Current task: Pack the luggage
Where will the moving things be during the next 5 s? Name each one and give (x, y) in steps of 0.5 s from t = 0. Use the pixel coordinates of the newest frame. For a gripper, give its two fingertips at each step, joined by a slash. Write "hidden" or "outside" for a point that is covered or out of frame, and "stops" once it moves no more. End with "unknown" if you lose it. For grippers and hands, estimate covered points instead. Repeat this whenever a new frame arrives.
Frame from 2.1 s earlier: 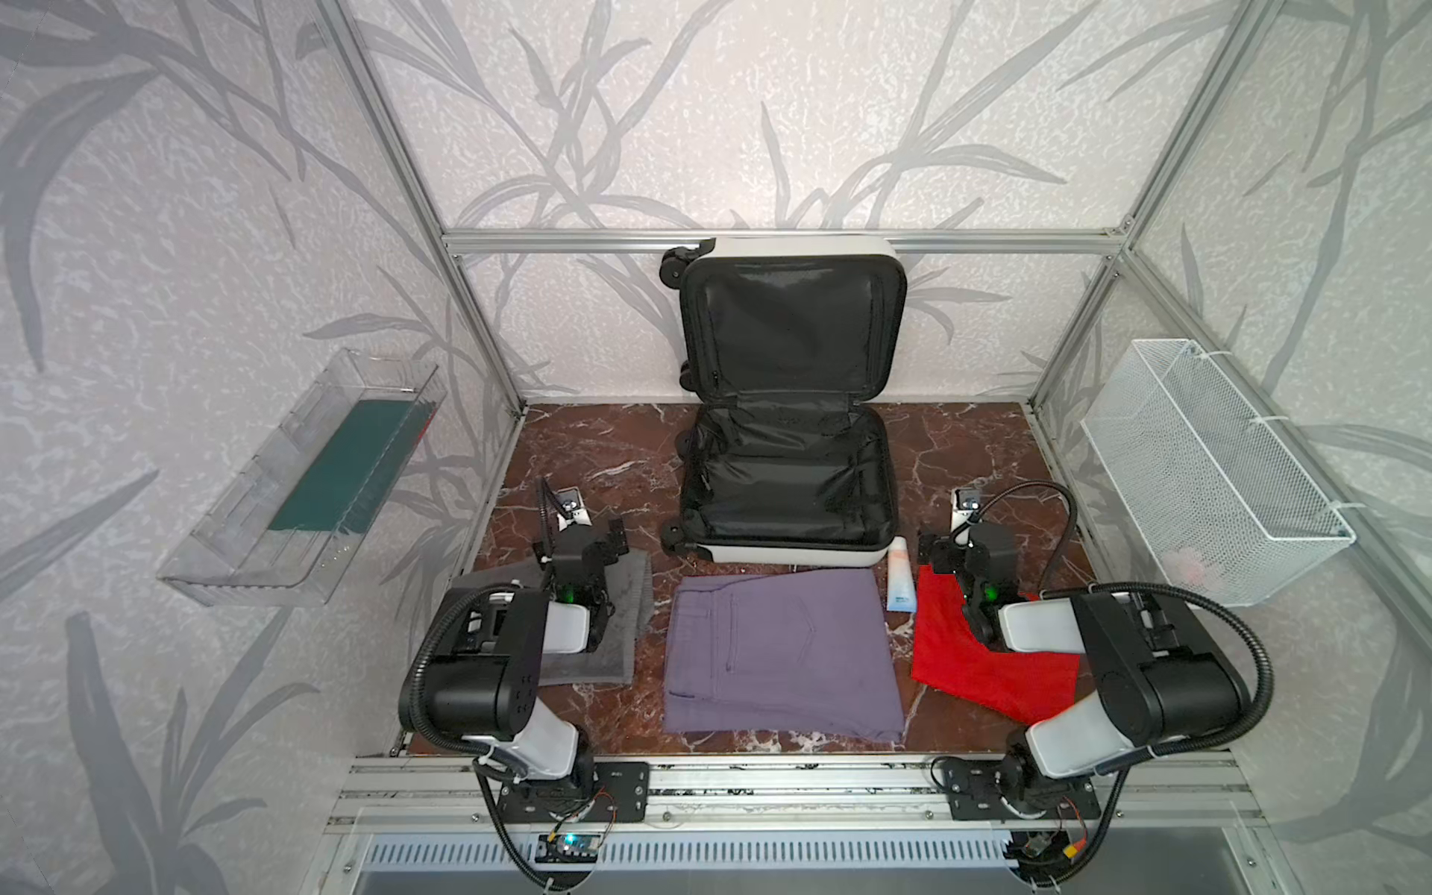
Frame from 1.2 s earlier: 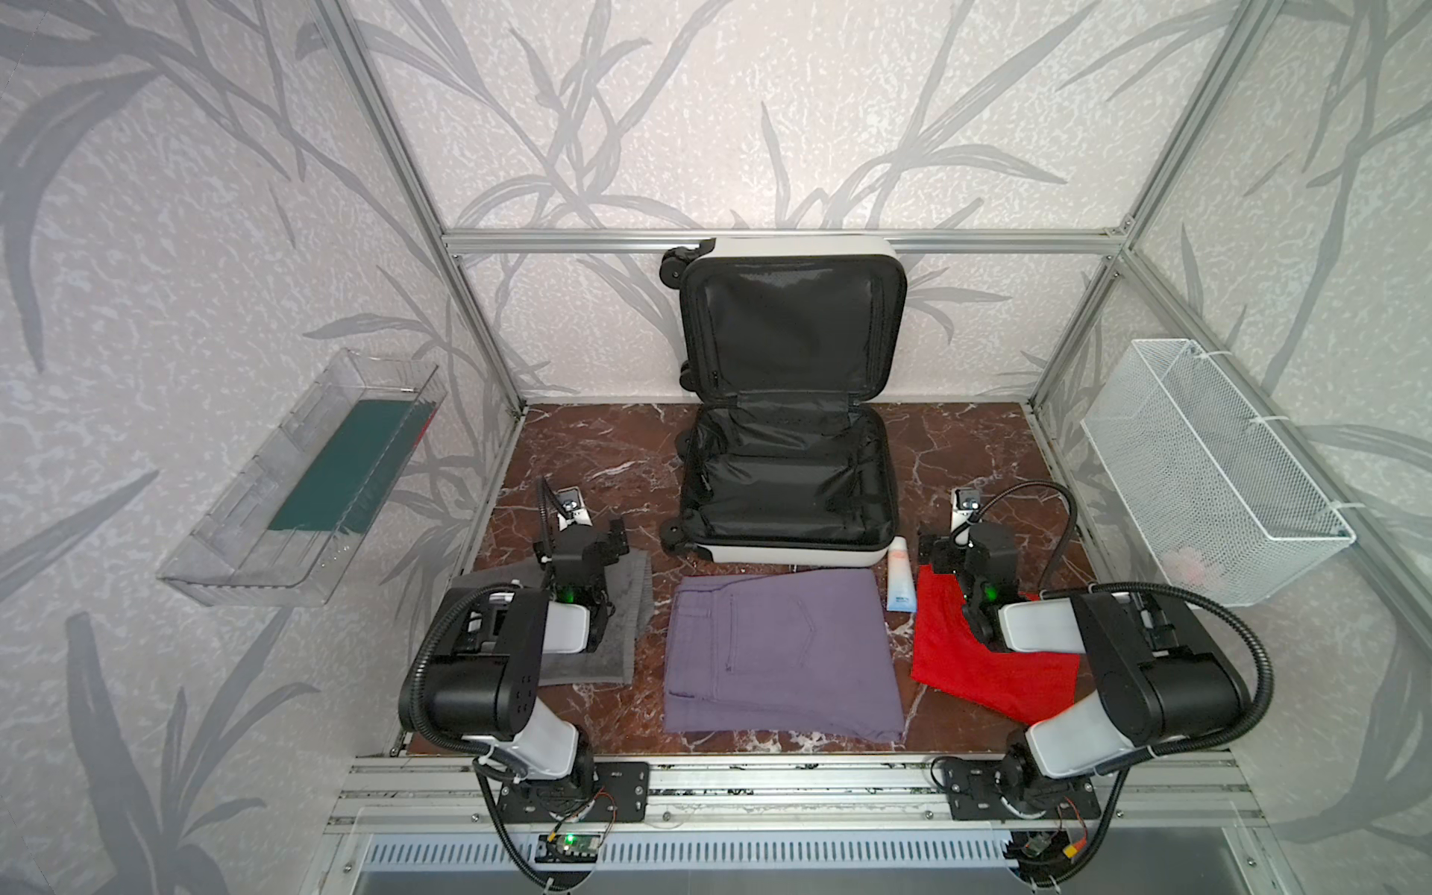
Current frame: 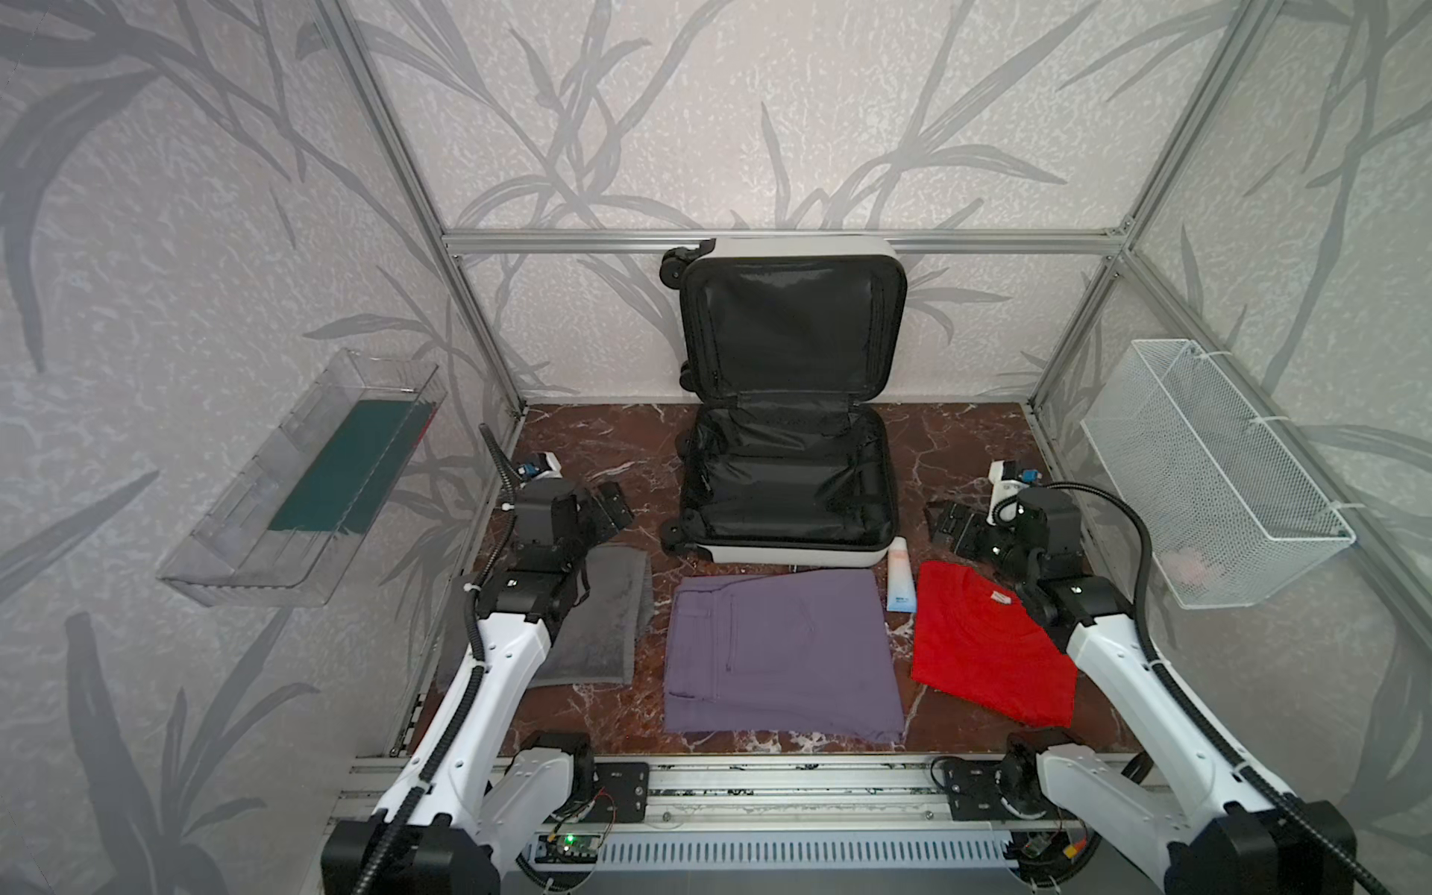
white and blue tube: (899, 577) (899, 577) (899, 577) (899, 577) (899, 577) (899, 577) (920, 548) (873, 518) (839, 509) (814, 501) (790, 492)
left gripper: (615, 483)/(633, 521) (703, 508)/(712, 550) (756, 510)/(761, 555) (763, 512)/(767, 557) (765, 512)/(770, 557) (770, 512)/(774, 557) (779, 510)/(781, 555) (827, 521)/(820, 566) (831, 531)/(819, 567) (810, 521)/(803, 548) (788, 506)/(785, 524)
right gripper: (933, 503)/(924, 541) (935, 546)/(924, 584) (915, 528)/(906, 562) (891, 519)/(886, 550) (893, 530)/(888, 553) (897, 544)/(893, 555) (915, 512)/(913, 526) (869, 479)/(866, 492) (834, 469)/(832, 482) (810, 461)/(808, 474) (788, 452)/(785, 465)

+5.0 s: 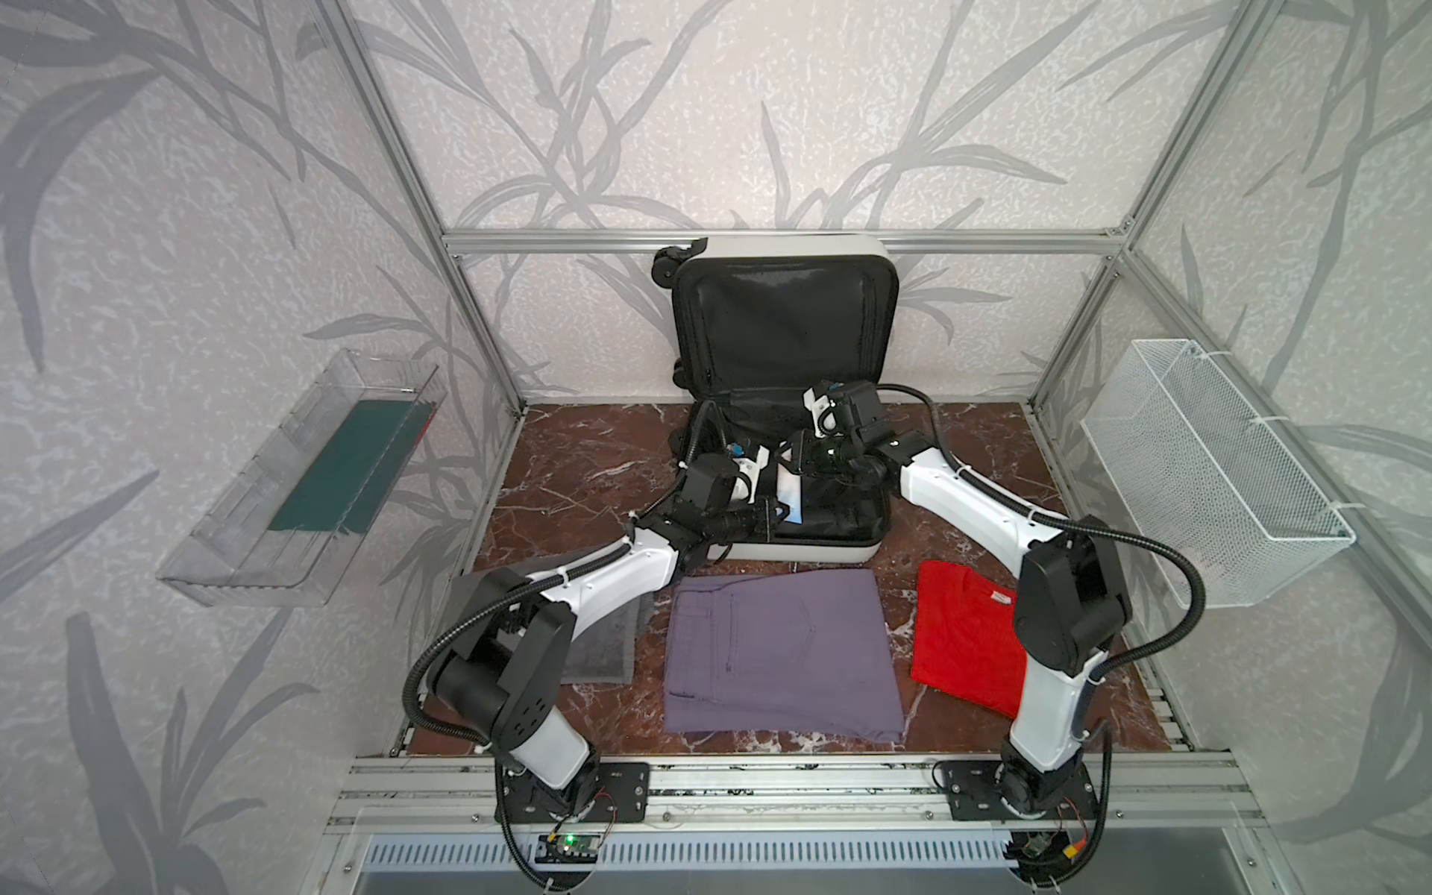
left gripper: (788, 506)/(785, 524) (779, 490)/(776, 503) (757, 469)/(753, 499) (754, 462)/(751, 494) (750, 467)/(748, 502) (726, 506)/(727, 544) (700, 571)/(708, 606) (696, 591)/(707, 620) (701, 603)/(711, 621) (704, 612)/(710, 621) (704, 591)/(709, 600)
right gripper: (788, 452)/(785, 465) (790, 452)/(785, 465) (796, 468)/(792, 479) (804, 472)/(801, 490) (821, 465)/(817, 497) (853, 506)/(847, 539) (870, 576)/(861, 604) (864, 585)/(855, 610) (864, 597)/(856, 615) (867, 608)/(863, 617) (864, 588)/(861, 597)

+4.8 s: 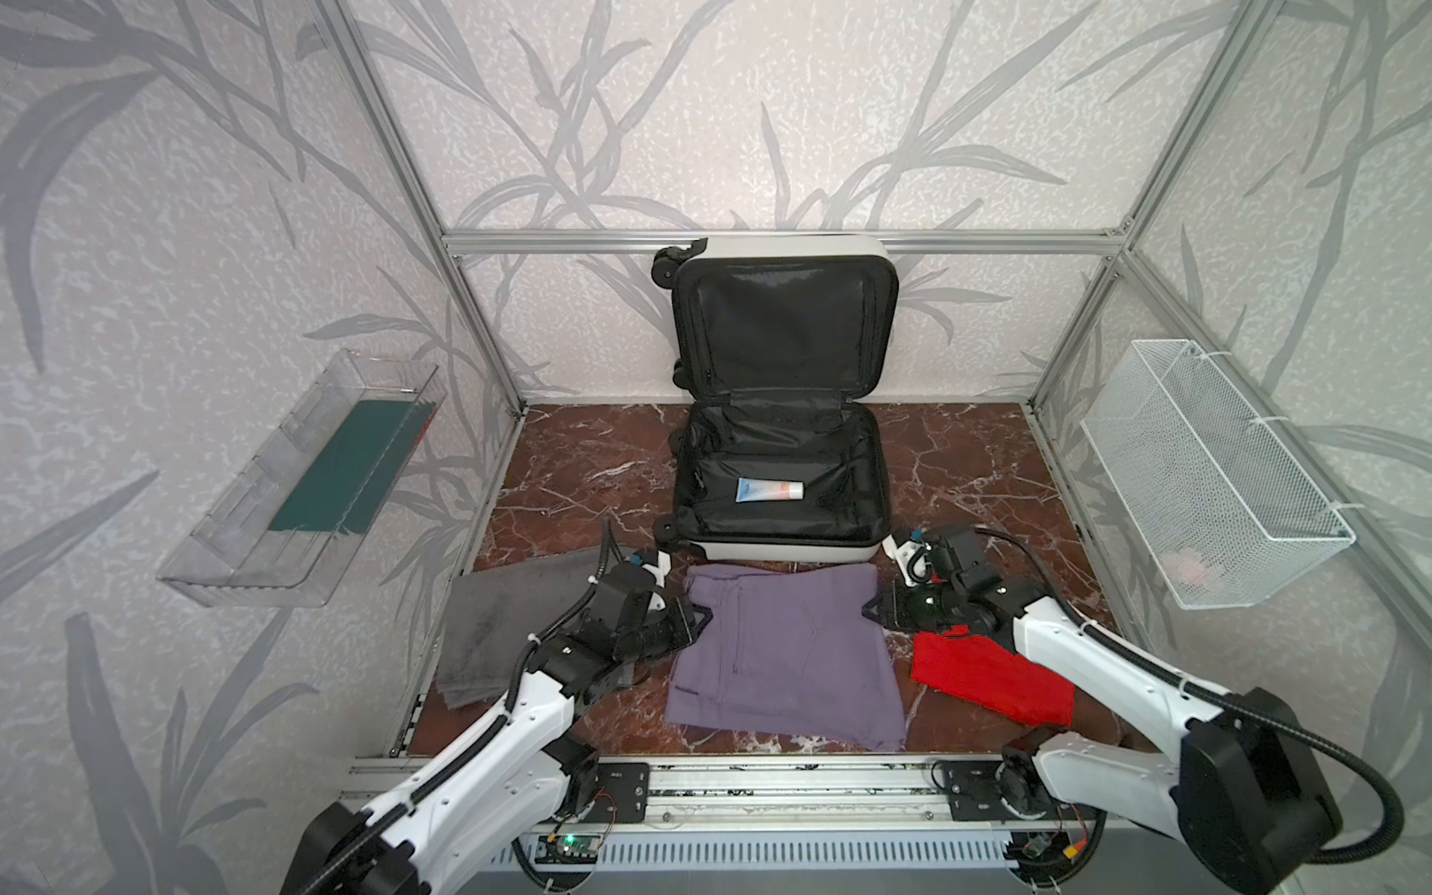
folded purple trousers: (788, 656) (774, 593) (781, 523) (784, 482) stops
left gripper: (707, 609)/(712, 618) (698, 555)/(703, 564) (710, 485)/(714, 495) (718, 449)/(722, 459) (718, 445)/(723, 459) (714, 414)/(721, 443) (741, 439)/(750, 464) (757, 441)/(766, 468) (818, 491)/(819, 526) (887, 560)/(880, 597) (941, 614)/(929, 650)
right gripper: (866, 606)/(861, 615) (861, 553)/(859, 562) (851, 474)/(849, 483) (843, 432)/(840, 441) (837, 427)/(835, 441) (853, 404)/(848, 433) (828, 459)/(817, 484) (835, 446)/(826, 471) (886, 466)/(877, 494) (931, 515)/(921, 541) (965, 551)/(954, 576)

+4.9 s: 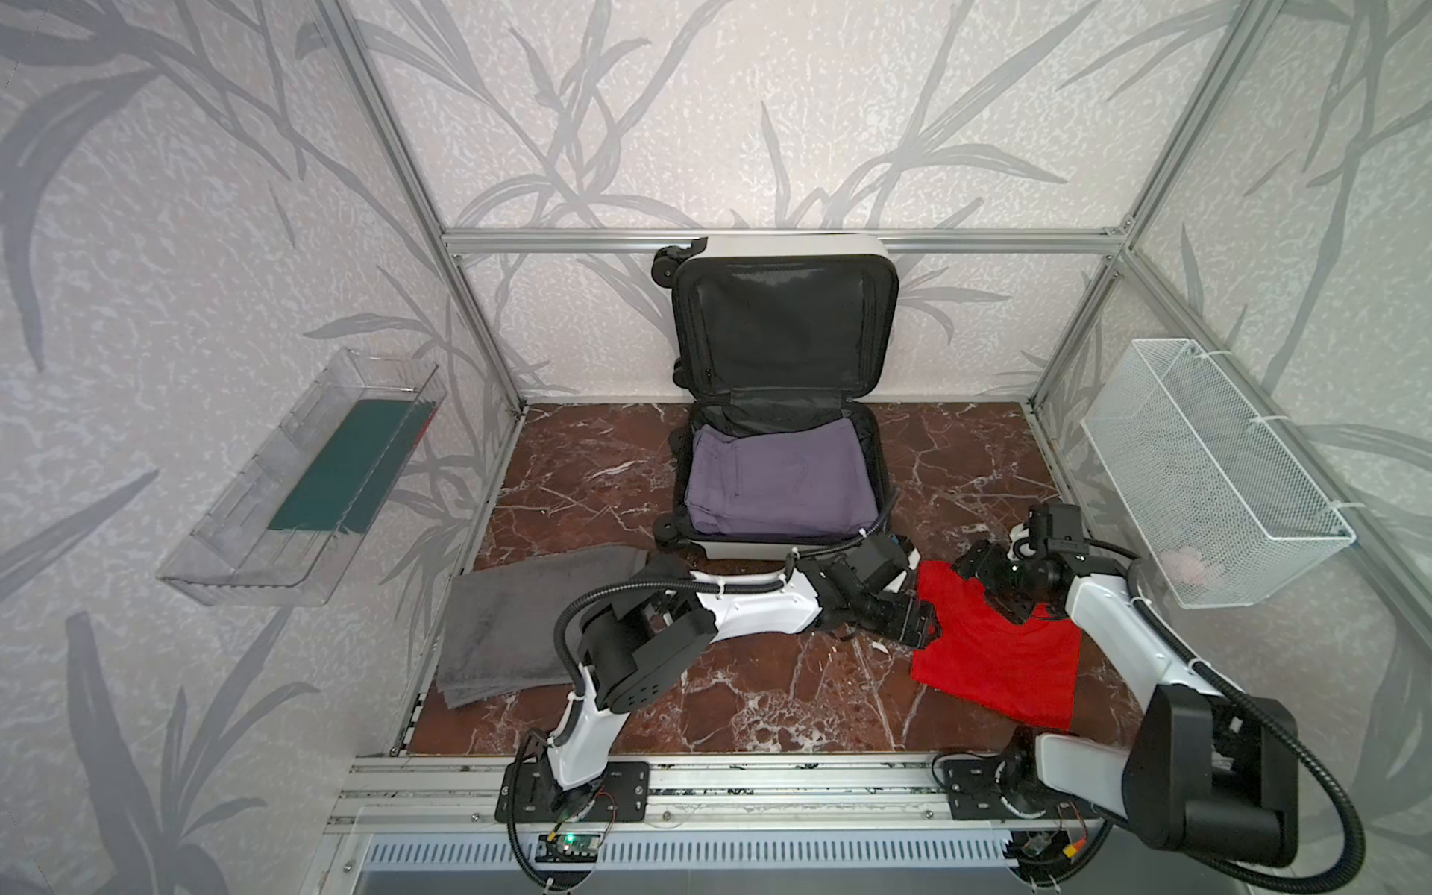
folded red T-shirt: (996, 644) (999, 649) (1008, 654) (980, 648) (939, 639) (892, 636) (845, 632) (824, 630) (814, 607) (804, 546) (794, 484)
left gripper: (938, 611)/(924, 649) (952, 621)/(942, 655) (950, 634)/(945, 650) (914, 633)/(910, 643) (873, 629)/(868, 641) (828, 633)/(824, 644) (783, 636)/(781, 647) (763, 638)/(760, 649) (747, 618)/(744, 629) (738, 557)/(735, 568) (740, 487)/(739, 498)
right gripper: (964, 550)/(953, 575) (967, 553)/(956, 578) (969, 555)/(958, 580) (953, 545)/(941, 569) (934, 539)/(921, 563) (915, 563)/(903, 583) (896, 586)/(886, 603) (883, 599)/(875, 611) (877, 584)/(871, 593) (868, 524)/(864, 533) (842, 461)/(838, 470)

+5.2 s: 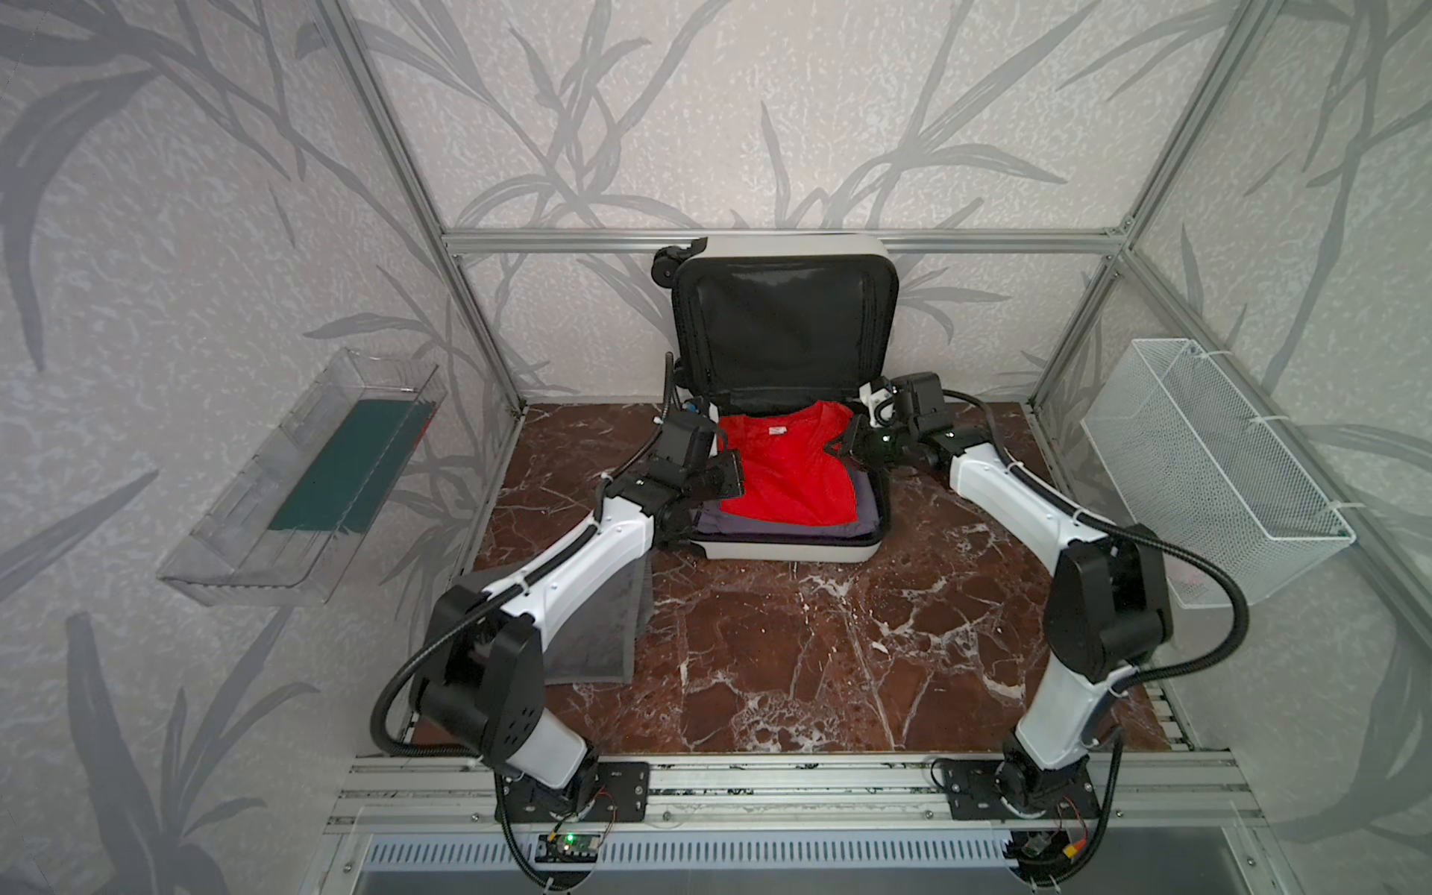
folded grey towel: (544, 622) (544, 622) (544, 622) (544, 622) (544, 622) (544, 622) (544, 622) (544, 622) (544, 622) (569, 628) (656, 635)
left gripper: (741, 465)/(741, 477) (741, 470)/(741, 483) (738, 432)/(743, 468) (765, 460)/(769, 491) (769, 450)/(771, 482) (697, 458)/(707, 498) (618, 459)/(637, 497) (603, 459)/(623, 495) (604, 465)/(624, 499) (607, 465)/(627, 499) (616, 474)/(633, 507)
right gripper: (830, 443)/(826, 452) (832, 456)/(828, 468) (850, 412)/(848, 445) (831, 449)/(823, 474) (831, 441)/(823, 470) (788, 485)/(783, 525) (680, 584)/(689, 624) (623, 614)/(632, 650) (605, 611)/(612, 634) (639, 623)/(642, 637) (734, 631)/(736, 644)

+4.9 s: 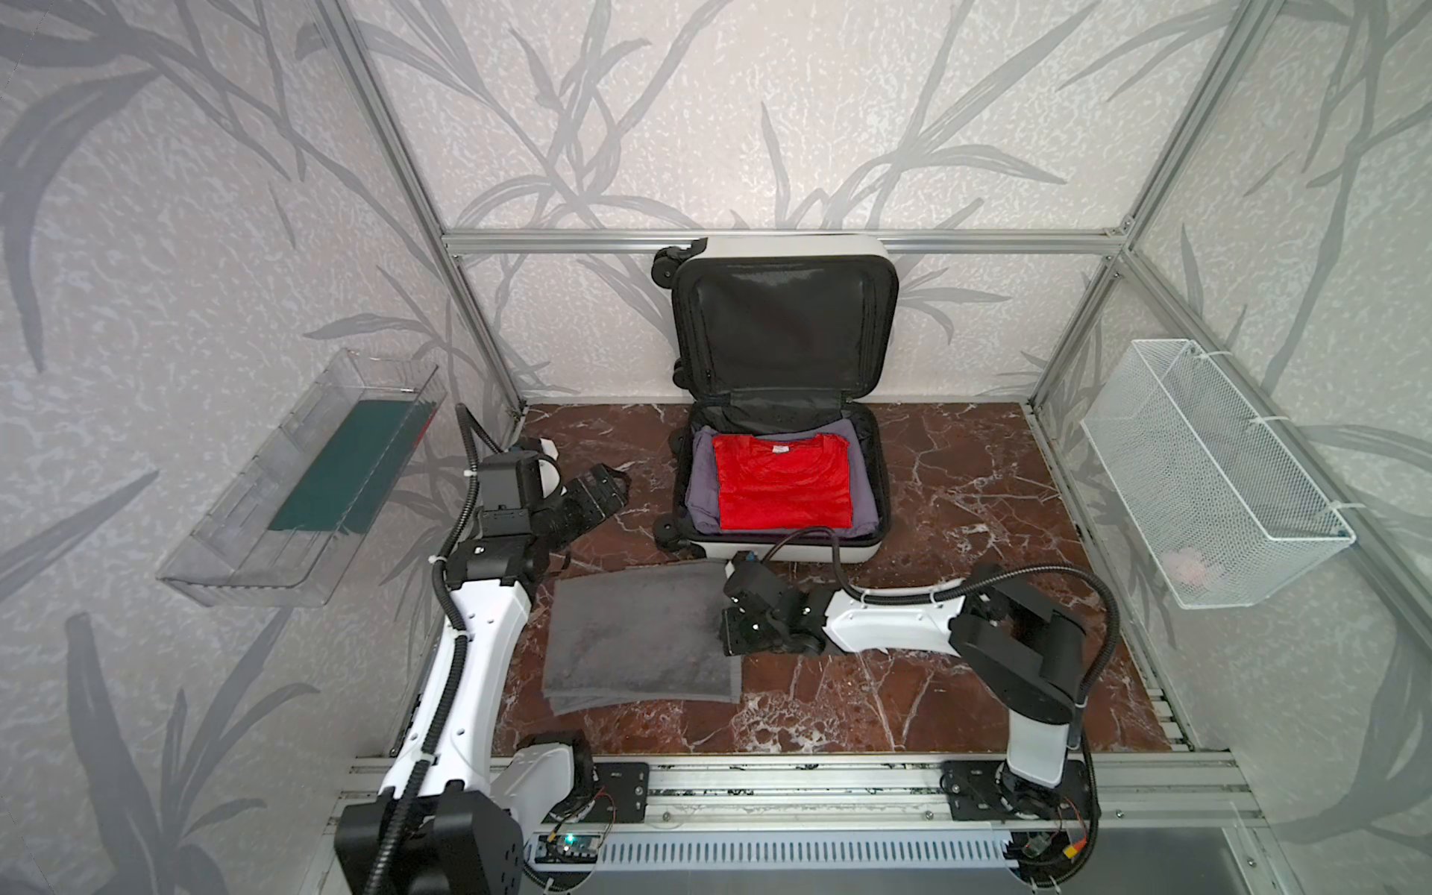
folded grey towel: (644, 635) (728, 634) (783, 633) (783, 633) (794, 636) (804, 609) (794, 534) (781, 473) stops
left gripper: (611, 465)/(629, 499) (648, 529)/(662, 562) (682, 574)/(693, 606) (703, 591)/(713, 612) (716, 601)/(722, 611) (716, 571)/(721, 580) (708, 503)/(713, 512) (700, 451)/(704, 461) (708, 439)/(713, 455) (705, 408)/(716, 441) (741, 465)/(750, 494)
right gripper: (723, 631)/(725, 644) (806, 632)/(805, 644) (862, 633)/(860, 644) (864, 633)/(861, 644) (872, 639)/(869, 650) (886, 618)/(884, 629) (876, 537)/(874, 547) (852, 462)/(849, 471) (850, 461)/(843, 477) (870, 423)/(863, 458) (835, 472)/(823, 499)

